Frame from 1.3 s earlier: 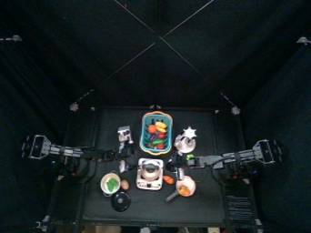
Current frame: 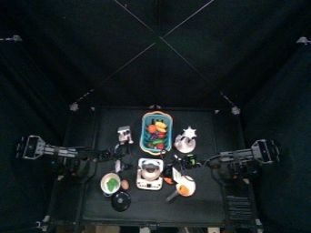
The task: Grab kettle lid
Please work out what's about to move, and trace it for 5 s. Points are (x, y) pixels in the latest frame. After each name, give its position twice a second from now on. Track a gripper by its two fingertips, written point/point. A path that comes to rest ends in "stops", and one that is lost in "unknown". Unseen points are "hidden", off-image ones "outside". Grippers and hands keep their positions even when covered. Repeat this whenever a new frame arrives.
right gripper: (162, 174)/(162, 164) (167, 167)/(166, 158) (163, 172)/(167, 163) (161, 175)/(168, 168) (152, 180)/(161, 172) (150, 178)/(158, 173) (149, 176)/(157, 172) (148, 175)/(156, 171) (148, 173)/(156, 169) (148, 170)/(155, 167) (147, 169)/(154, 165)

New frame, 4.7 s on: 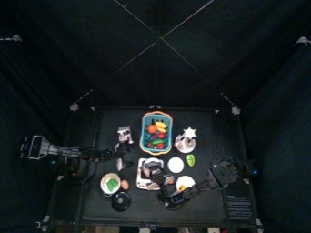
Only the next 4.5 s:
left gripper: (134, 163)/(134, 151) (140, 163)/(138, 152) (141, 164)/(139, 154) (142, 165)/(140, 155) (142, 166)/(140, 156) stops

